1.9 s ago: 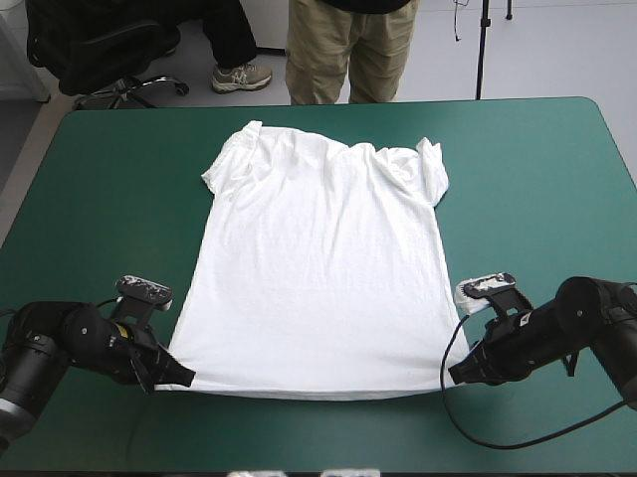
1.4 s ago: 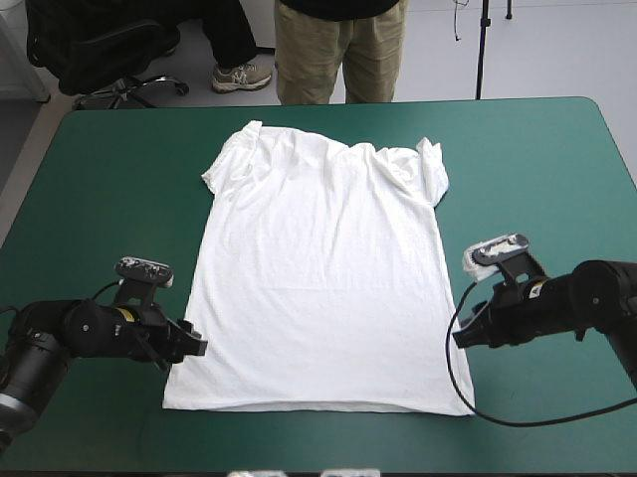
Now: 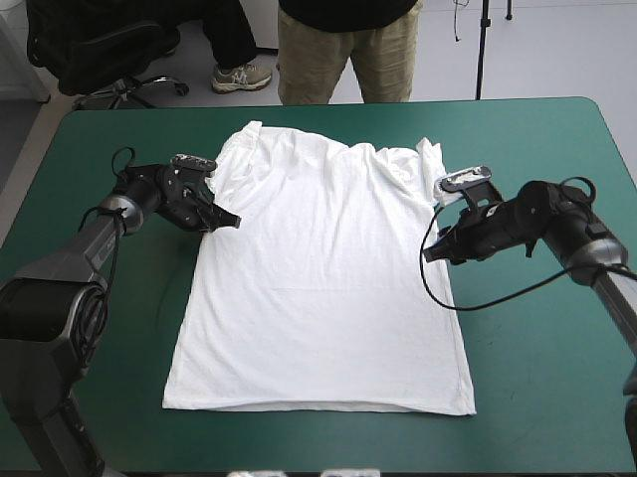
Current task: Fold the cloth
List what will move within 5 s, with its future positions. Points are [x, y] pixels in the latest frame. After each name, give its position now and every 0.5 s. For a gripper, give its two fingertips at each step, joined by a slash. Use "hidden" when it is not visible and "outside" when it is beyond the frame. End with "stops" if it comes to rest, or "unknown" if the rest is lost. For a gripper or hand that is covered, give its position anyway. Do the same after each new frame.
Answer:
white T-shirt: [320, 278] [320, 274] [319, 270] [319, 266] [301, 204] [314, 186] [302, 113] [312, 144] [323, 188] [328, 242] [330, 272]
left gripper: [212, 214]/[204, 231] [210, 210]/[205, 221] [209, 206]/[206, 211] [207, 202]/[207, 202] [147, 133]/[147, 133] [133, 93]/[133, 93] [145, 44]/[145, 44] [183, 137]/[183, 137] [203, 223]/[203, 223] [197, 293]/[197, 293] [191, 307]/[186, 319]
right gripper: [439, 238]/[458, 263] [436, 222]/[449, 238] [433, 205]/[439, 213] [430, 188]/[430, 188] [465, 135]/[465, 135] [480, 99]/[480, 99] [459, 53]/[459, 53] [438, 130]/[438, 130] [449, 218]/[449, 218] [464, 297]/[464, 297] [476, 311]/[481, 324]

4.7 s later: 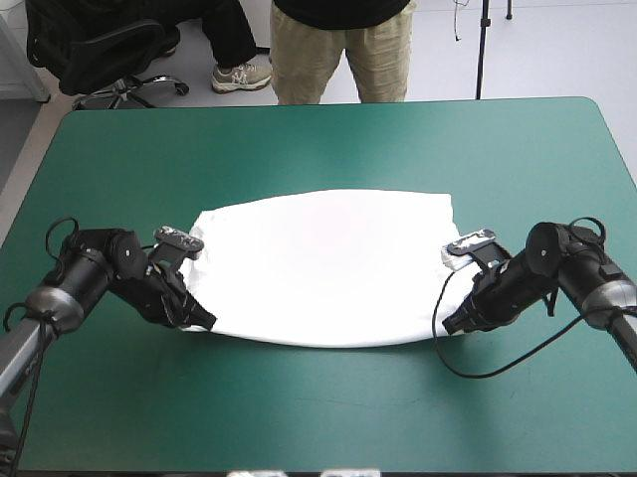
left gripper: [192, 325]/[192, 325] [190, 296]/[183, 314] [194, 269]/[182, 301] [196, 269]/[184, 301] [196, 272]/[183, 304] [195, 277]/[181, 308] [193, 281]/[179, 312] [191, 285]/[178, 317] [187, 280]/[177, 312] [181, 262]/[176, 292] [189, 263]/[186, 281]
right gripper: [466, 329]/[466, 329] [482, 299]/[490, 322] [500, 269]/[513, 305] [484, 242]/[493, 270] [475, 238]/[483, 256] [485, 240]/[487, 247] [457, 252]/[457, 252] [394, 273]/[397, 277] [382, 261]/[396, 278] [385, 236]/[406, 259] [384, 240]/[406, 264]

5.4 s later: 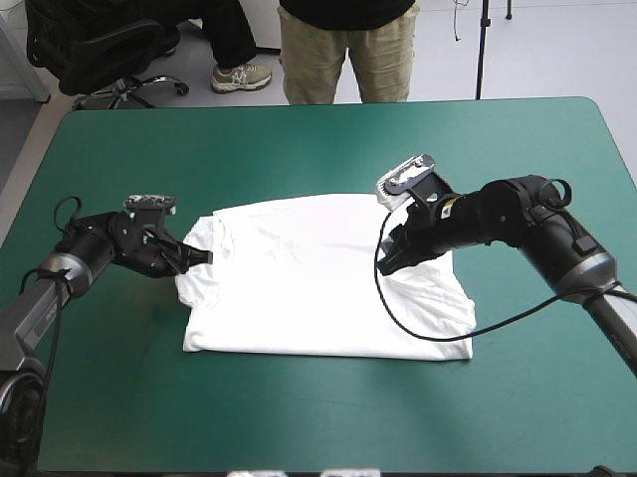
white T-shirt: [326, 278] [329, 278] [329, 278] [329, 278] [329, 278] [329, 278] [329, 279] [329, 279] [331, 278] [334, 273] [337, 269]
left gripper: [187, 266]/[187, 266] [230, 278]/[230, 278] [260, 296]/[250, 300] [210, 309]/[198, 330] [197, 317]/[184, 345] [197, 330]/[191, 341] [192, 337]/[192, 337] [192, 337]/[192, 337] [191, 331]/[191, 331] [189, 316]/[189, 316] [186, 301]/[186, 301]
right gripper: [384, 243]/[406, 267] [384, 245]/[406, 269] [392, 249]/[414, 272] [428, 293]/[448, 321] [445, 317]/[462, 348] [463, 319]/[478, 349] [471, 329]/[487, 360] [462, 342]/[478, 371] [458, 341]/[471, 361] [471, 327]/[479, 339] [484, 314]/[486, 317]

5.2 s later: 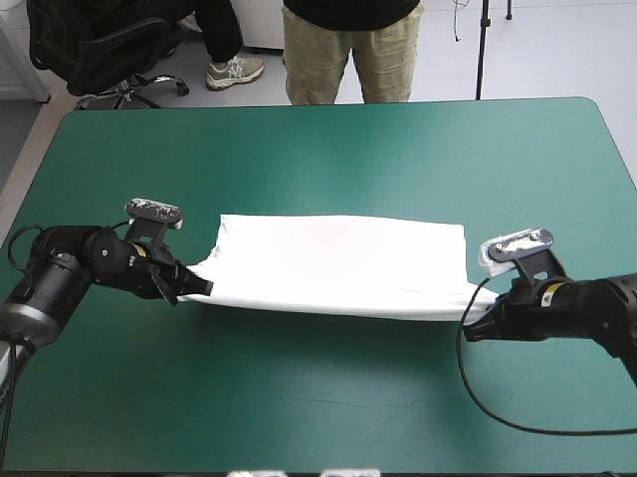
white T-shirt: [338, 267] [339, 251] [338, 248] [337, 246] [335, 244] [335, 244] [335, 245] [335, 245] [334, 244] [314, 242] [279, 233]
left gripper: [185, 294]/[185, 294] [211, 228]/[211, 228] [215, 213]/[212, 217] [226, 180]/[214, 198] [278, 192]/[263, 212] [318, 230]/[305, 242] [325, 243]/[315, 251] [326, 248]/[320, 253] [325, 248]/[319, 252] [280, 204]/[275, 207] [199, 214]/[197, 216]
right gripper: [490, 308]/[490, 308] [469, 236]/[469, 236] [458, 216]/[464, 221] [483, 186]/[494, 209] [499, 196]/[510, 230] [482, 223]/[492, 254] [461, 235]/[468, 258] [444, 245]/[447, 258] [441, 246]/[441, 251] [399, 225]/[399, 227] [288, 207]/[288, 209]

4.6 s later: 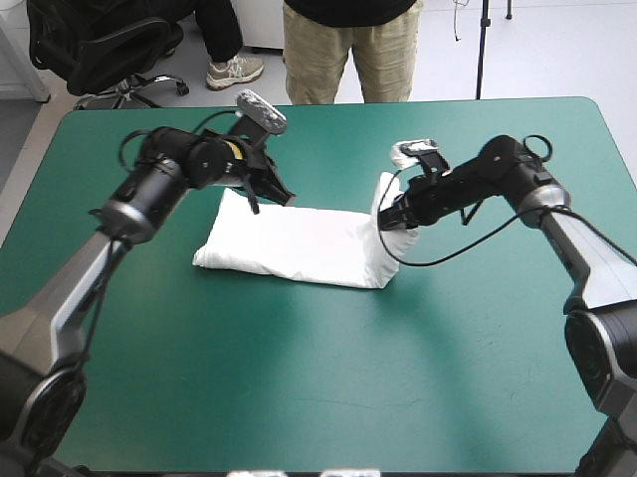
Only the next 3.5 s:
white T-shirt: [311, 241] [275, 234] [266, 242] [264, 242] [264, 242] [277, 244] [366, 253] [465, 263]
left gripper: [271, 196]/[267, 199] [195, 215]/[193, 217] [197, 217]/[195, 219] [197, 216]/[195, 218] [197, 216]/[195, 218] [198, 217]/[196, 219] [191, 219]/[189, 221] [188, 221]/[186, 223]
right gripper: [391, 221]/[391, 223] [274, 208]/[275, 211] [229, 214]/[240, 226] [278, 208]/[293, 226] [324, 245]/[329, 259] [333, 248]/[334, 251] [418, 252]/[418, 254] [523, 270]/[523, 272]

